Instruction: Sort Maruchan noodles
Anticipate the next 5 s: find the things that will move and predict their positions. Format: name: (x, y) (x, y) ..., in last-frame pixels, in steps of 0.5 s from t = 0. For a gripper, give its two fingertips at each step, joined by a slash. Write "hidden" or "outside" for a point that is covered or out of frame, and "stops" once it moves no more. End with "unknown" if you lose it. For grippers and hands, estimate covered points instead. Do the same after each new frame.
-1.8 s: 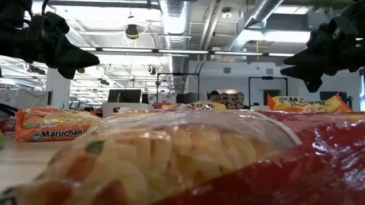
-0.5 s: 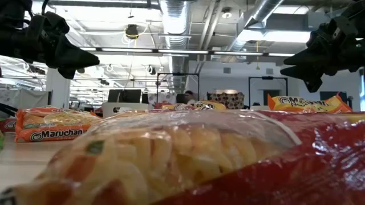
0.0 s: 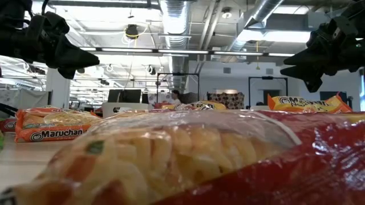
robot's left gripper: (98, 61)/(97, 60) (98, 62)/(97, 60) (99, 60)/(98, 58) (99, 28)/(98, 24) (98, 27)/(98, 21) (98, 41)/(100, 29) (103, 15)/(103, 3) (115, 14)/(119, 3) (134, 17)/(139, 5) (164, 29)/(168, 17) (179, 63)/(184, 53)
robot's right gripper: (285, 66)/(281, 77) (285, 66)/(281, 76) (285, 66)/(281, 76) (285, 66)/(281, 76) (285, 66)/(281, 77) (285, 66)/(281, 76) (282, 55)/(279, 67) (281, 35)/(277, 49) (283, 23)/(278, 37) (283, 24)/(278, 38) (282, 29)/(277, 42)

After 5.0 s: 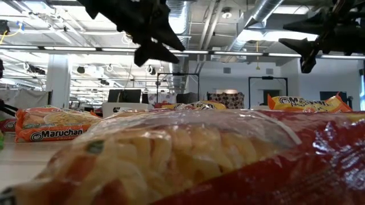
dark red roast beef noodle packet: (191, 113) (191, 113) (191, 113) (191, 113) (190, 113) (193, 110) (209, 92) (220, 65) (189, 55) (161, 66) (132, 76)
robot's left gripper: (179, 63)/(184, 53) (192, 86)/(197, 75) (191, 110)/(197, 97) (191, 111)/(196, 99) (194, 124)/(199, 111) (203, 118)/(204, 115) (221, 81)/(221, 81) (223, 45)/(223, 45) (194, 40)/(194, 40) (156, 55)/(156, 55) (139, 65)/(139, 65)
robot's right gripper: (282, 29)/(277, 42) (281, 33)/(277, 46) (281, 35)/(277, 48) (281, 35)/(277, 48) (281, 38)/(277, 51) (281, 40)/(277, 53) (281, 41)/(277, 54) (281, 41)/(277, 54) (281, 41)/(277, 54) (281, 41)/(277, 54) (277, 45)/(276, 57)

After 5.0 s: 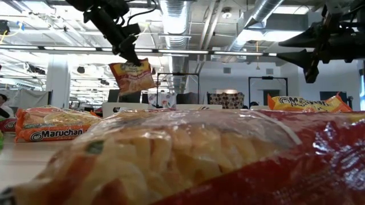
dark red roast beef noodle packet: (132, 76) (132, 89) (131, 95) (129, 99) (128, 107) stops
robot's left gripper: (139, 65)/(139, 65) (138, 78)/(138, 78) (134, 86)/(134, 86) (133, 89)/(133, 89) (136, 96)/(136, 96) (139, 94)/(139, 95) (141, 78)/(142, 80) (158, 49)/(160, 45) (176, 22)/(176, 14) outside outside
robot's right gripper: (277, 45)/(276, 57) (276, 48)/(276, 60) (276, 48)/(276, 60) (276, 48)/(276, 60) (276, 49)/(276, 61) (276, 49)/(276, 61) (276, 45)/(276, 57) (287, 9)/(283, 23) outside (288, 6)/(285, 23) (294, 31)/(291, 49)

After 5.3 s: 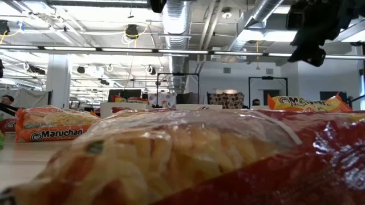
orange and yellow noodle packet: (310, 110) (310, 110) (313, 113) (319, 114) (301, 101) (275, 72) (258, 68) (259, 82) (261, 95) (261, 98) (262, 100)
robot's left gripper: outside outside outside outside outside outside (182, 12)/(184, 5) (169, 21)/(172, 18) (161, 28)/(164, 26) stops
robot's right gripper: (292, 46)/(290, 63) (298, 81)/(294, 95) (305, 118)/(300, 126) (300, 121)/(299, 123) (286, 92)/(286, 92) (260, 55)/(260, 55) (253, 60)/(253, 60) (252, 78)/(252, 78) (255, 92)/(255, 92) (258, 94)/(258, 94) (256, 94)/(256, 94)

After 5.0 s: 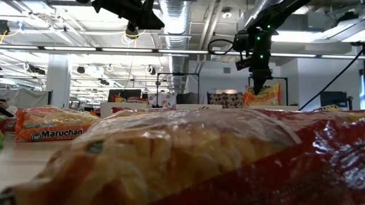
orange and yellow noodle packet: (262, 100) (263, 107) (261, 111) stops
robot's left gripper: (161, 28)/(164, 26) (162, 27)/(165, 25) (162, 27)/(165, 25) (162, 27)/(164, 25) (161, 22)/(164, 20) (156, 11)/(158, 7) (158, 3)/outside (136, 27)/(137, 17) (104, 42)/(106, 32) (92, 35)/(93, 23) (42, 11)/outside
robot's right gripper: (256, 94)/(256, 94) (256, 104)/(256, 104) (252, 106)/(252, 105) (255, 106)/(255, 103) (251, 85)/(252, 83) (264, 69)/(265, 72) (292, 44)/(293, 49) (307, 23)/(305, 32) (307, 22)/(303, 33) (315, 20)/(310, 31) (314, 21)/(308, 32)

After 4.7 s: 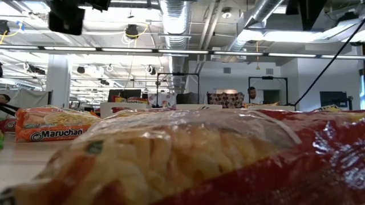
green noodle packet: (1, 141) (1, 141) (1, 141) (1, 141) (1, 141) (1, 141) (3, 141) (21, 118) (26, 134) (26, 140) (26, 140)
robot's left gripper: (70, 19)/(72, 5) (19, 38)/(21, 24) outside outside outside outside outside outside (41, 74)/(41, 74) outside outside
robot's right gripper: (315, 20)/(310, 31) (312, 22)/(307, 32) (312, 22)/(306, 32) (311, 22)/(306, 32) (311, 22)/(306, 32) (311, 22)/(305, 33) (304, 26)/(300, 36) (298, 26)/(295, 36) (282, 9)/(277, 24) outside/(255, 11) outside/(204, 20)

